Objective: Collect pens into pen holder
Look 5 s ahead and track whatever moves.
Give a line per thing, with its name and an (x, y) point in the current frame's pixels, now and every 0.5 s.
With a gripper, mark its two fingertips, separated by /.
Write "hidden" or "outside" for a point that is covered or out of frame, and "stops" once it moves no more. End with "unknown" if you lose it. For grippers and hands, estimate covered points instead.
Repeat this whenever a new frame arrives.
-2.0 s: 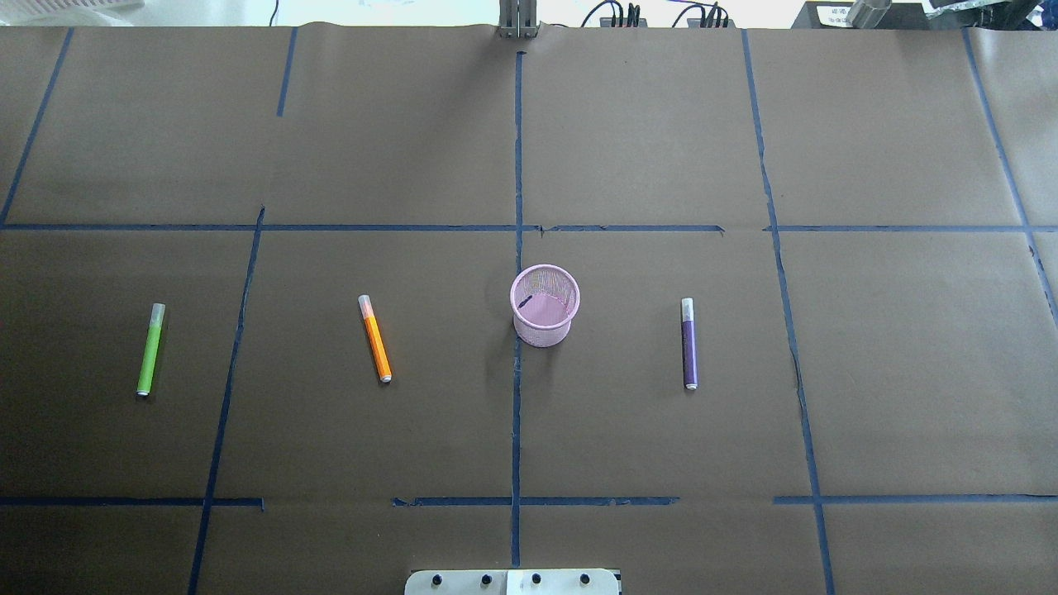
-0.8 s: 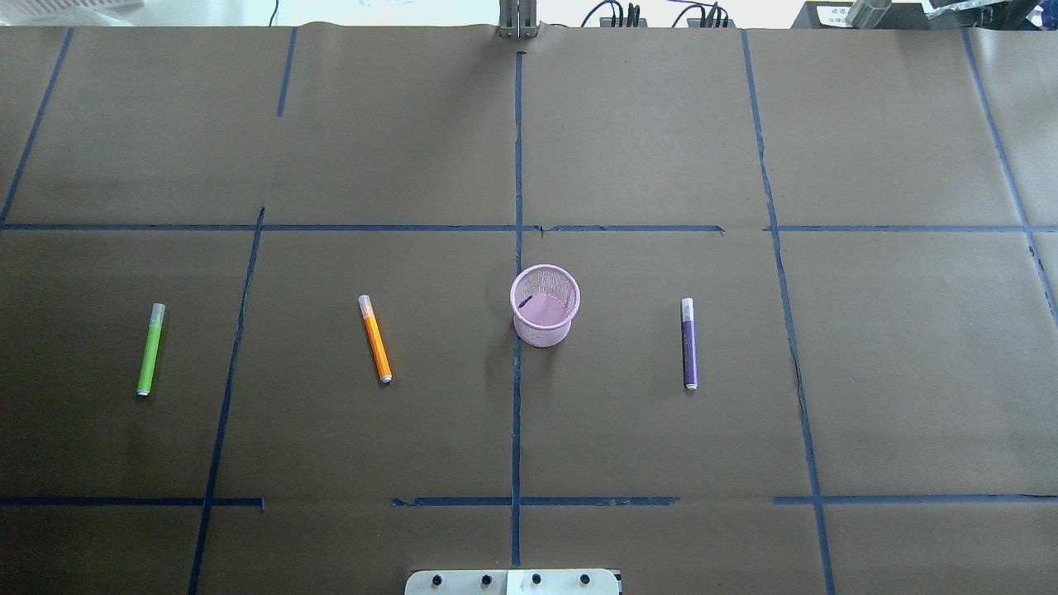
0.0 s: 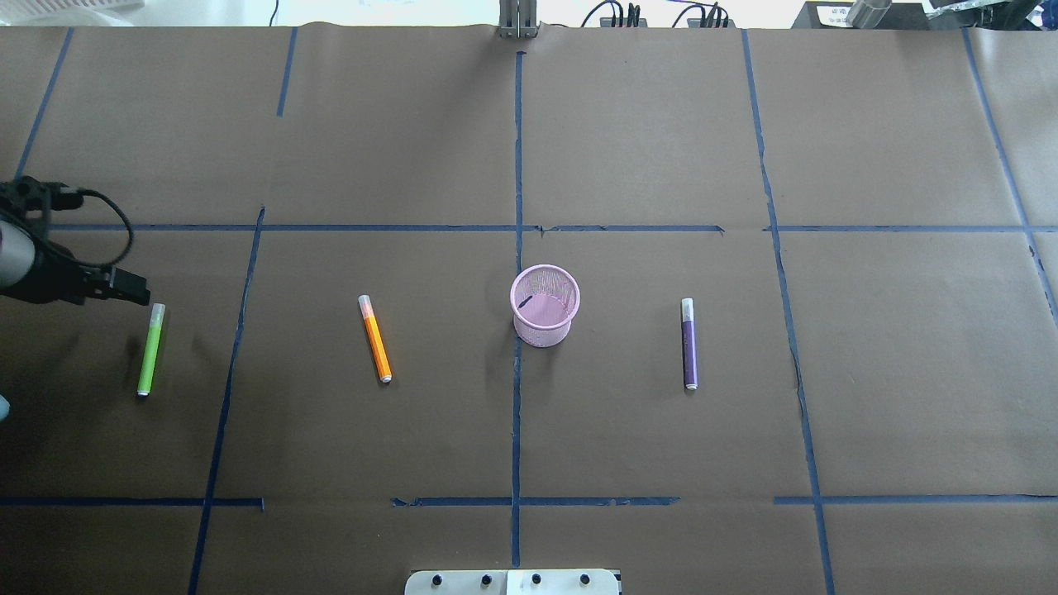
green highlighter pen: (150, 349) (150, 349) (152, 349) (160, 337) (177, 302) (195, 268) (306, 237) (416, 207) (514, 221) hidden hidden
robot's left gripper: (83, 297)/(144, 298) (122, 329)/(179, 331) (137, 341)/(179, 342) (147, 332)/(166, 333) (152, 321)/(162, 321) (194, 253)/(204, 254) (308, 172)/(318, 173) (417, 172)/(429, 172) (499, 206)/(512, 205) (527, 238)/(539, 236) (520, 243)/(557, 239)

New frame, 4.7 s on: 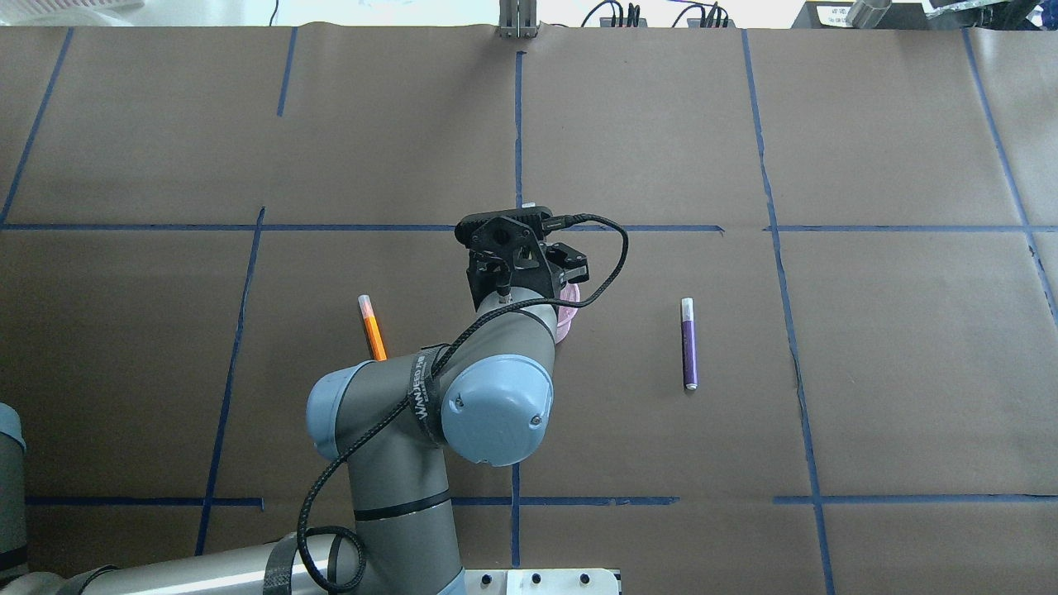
robot's left gripper: (528, 241)/(541, 239) (513, 245)/(573, 239) (503, 257)/(575, 255) (399, 265)/(472, 278) (304, 235)/(373, 262) (286, 234)/(353, 263) stops

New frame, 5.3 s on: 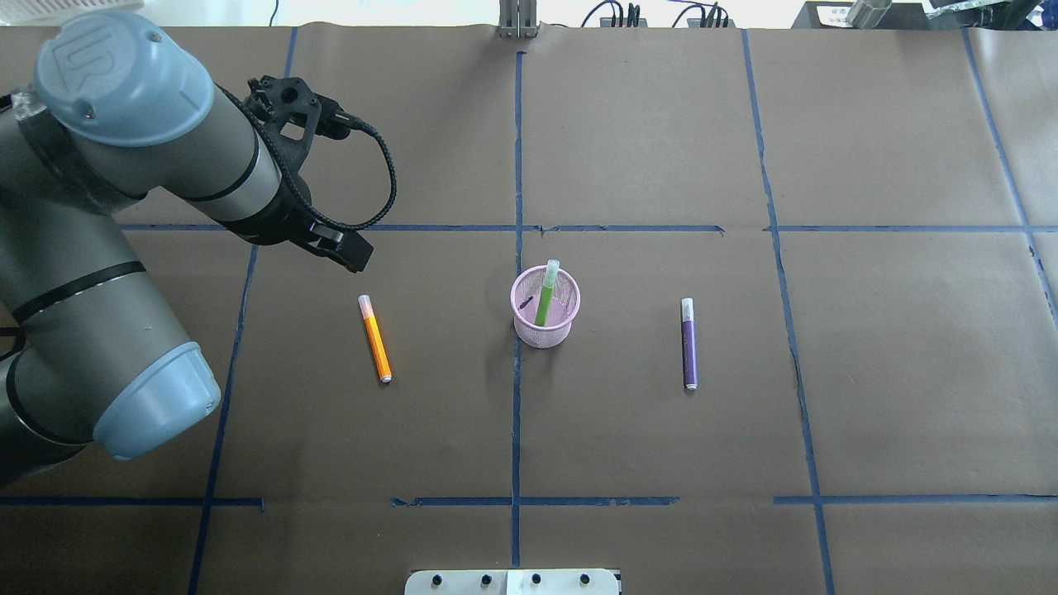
yellow highlighter pen: hidden hidden (893, 129) (764, 162) (635, 195) (582, 223) (565, 250) (550, 264) (542, 293) stops
robot's left gripper: (287, 235)/(355, 263) (276, 238)/(344, 265) (227, 216)/(296, 243) (209, 212)/(277, 238) (211, 216)/(279, 240) (216, 216)/(284, 239) (217, 215)/(285, 239) (217, 215)/(285, 239) (220, 216)/(289, 237) (255, 239)/(326, 249) (301, 271)/(368, 267)
robot's right gripper: outside (1027, 170)/(1038, 168) (876, 116)/(887, 115) (708, 138)/(719, 138) (603, 183)/(615, 184) (580, 216)/(592, 217) (564, 240)/(576, 241) (550, 256)/(563, 258) (527, 263)/(577, 267) (560, 245)/(630, 255) (647, 194)/(720, 204)

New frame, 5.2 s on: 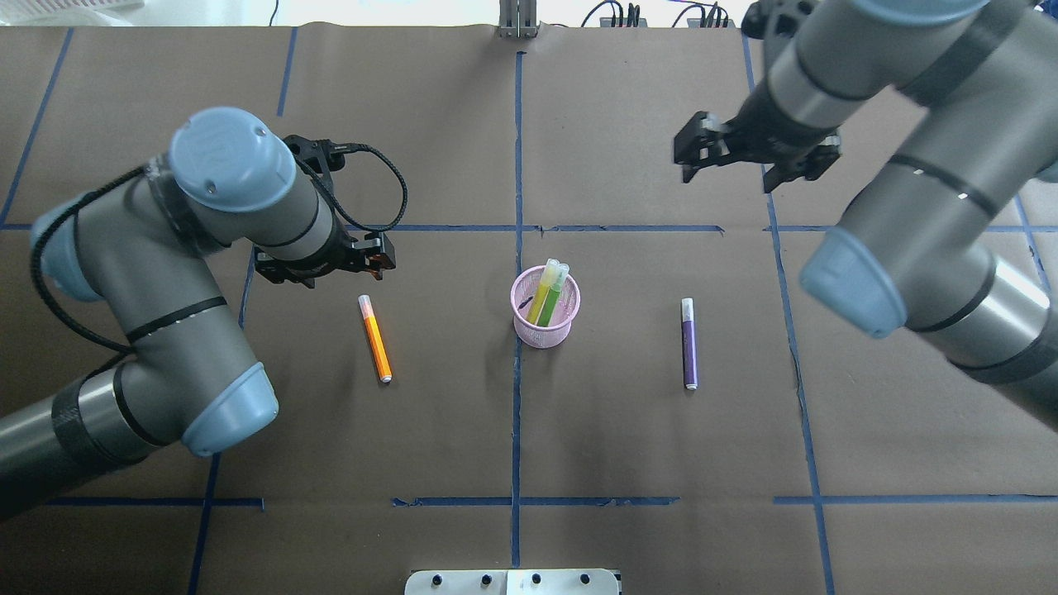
orange highlighter pen: (375, 339) (375, 339) (375, 339) (394, 312) (422, 272) (450, 231) (520, 231) (560, 233) (539, 236) (529, 258) (537, 291)
robot's left gripper: (315, 281)/(378, 274) (344, 303)/(387, 296) (350, 324)/(387, 319) (364, 325)/(377, 324) (379, 302)/(390, 300) (443, 216)/(455, 216) (527, 203)/(540, 206) (559, 214)/(573, 216) (530, 222)/(542, 221) (519, 242)/(531, 240) (523, 267)/(538, 265)
robot's right gripper: (694, 179)/(767, 186) (778, 180)/(850, 177) (787, 185)/(859, 180) (788, 186)/(860, 182) (791, 188)/(863, 183) (795, 191)/(866, 187) stops

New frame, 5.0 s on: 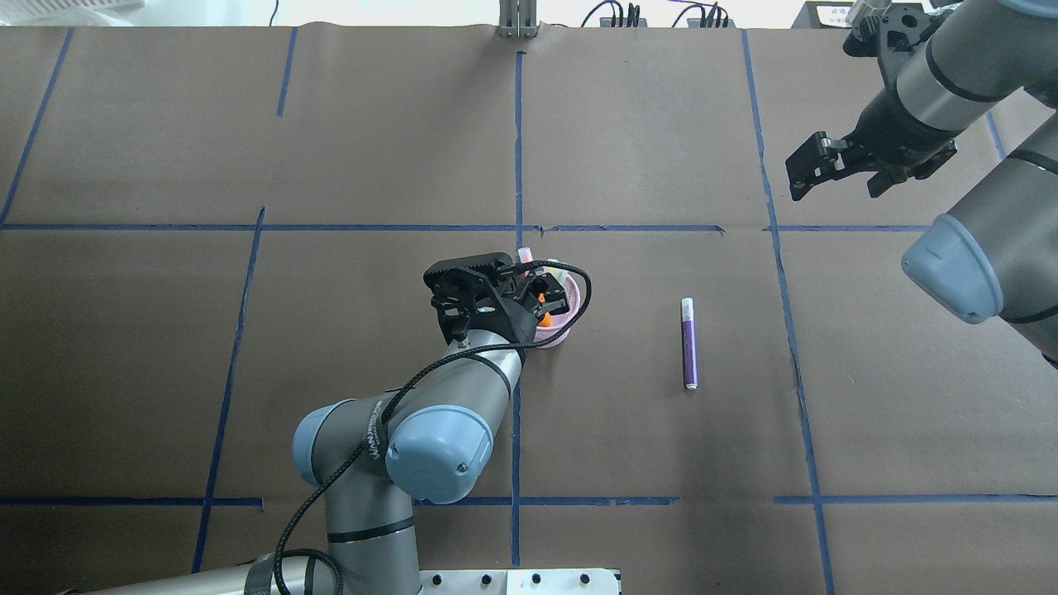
purple highlighter pen: (689, 344) (689, 344) (689, 344) (689, 344) (689, 344) (689, 344) (689, 344) (686, 343) (680, 322) (667, 261) (644, 220)
robot's left gripper: (523, 267)/(538, 265) (509, 270)/(566, 265) (488, 269)/(556, 271) (404, 279)/(471, 285) (347, 270)/(415, 282) stops
robot's right gripper: (795, 195)/(867, 191) (793, 197)/(865, 193) (783, 205)/(854, 202) (740, 229)/(811, 231) (693, 292)/(759, 293) (669, 306)/(722, 309) (671, 316)/(706, 318) (676, 320)/(700, 321) (676, 312)/(688, 313) (670, 240)/(682, 241) (647, 187)/(660, 191)

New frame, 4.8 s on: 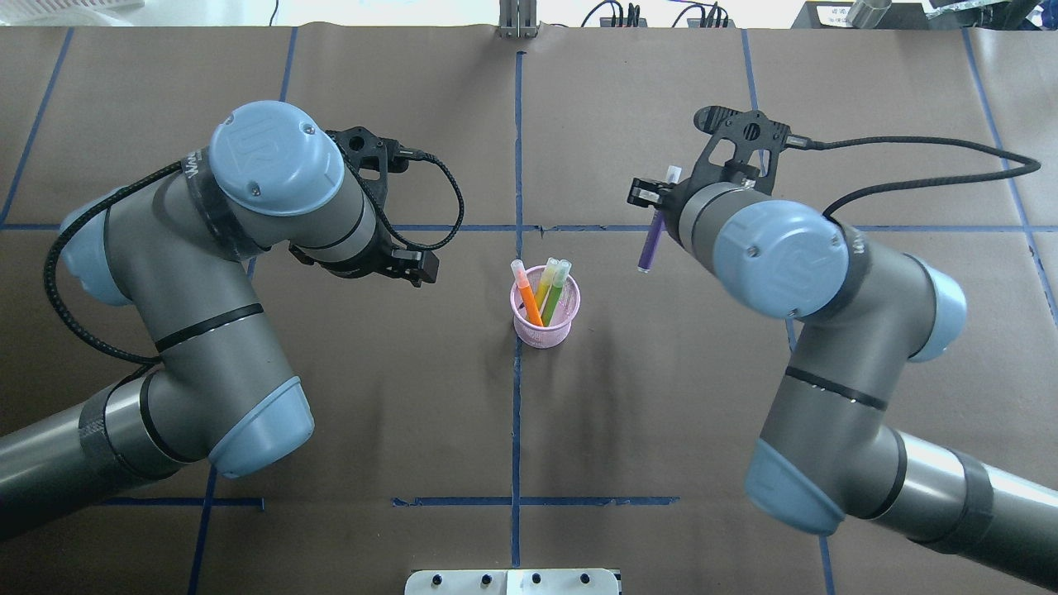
purple highlighter pen: (658, 220) (617, 220) (587, 241) hidden (562, 268) hidden hidden (560, 297) stops
robot's left gripper: (347, 268)/(416, 279) (348, 270)/(416, 282) (348, 271)/(416, 283) (350, 270)/(418, 282) (352, 270)/(420, 281) (353, 269)/(421, 281) (352, 268)/(420, 280) (333, 249)/(401, 261) (227, 186)/(294, 204) (71, 145)/(135, 170) outside
robot's right gripper: (660, 194)/(672, 197) (622, 192)/(635, 196) (595, 204)/(607, 208) (577, 216)/(589, 221) (569, 239)/(581, 243) (556, 246)/(588, 256) (548, 253)/(613, 277) (597, 255)/(668, 277) (719, 218)/(796, 219) (983, 204)/(1056, 181) outside

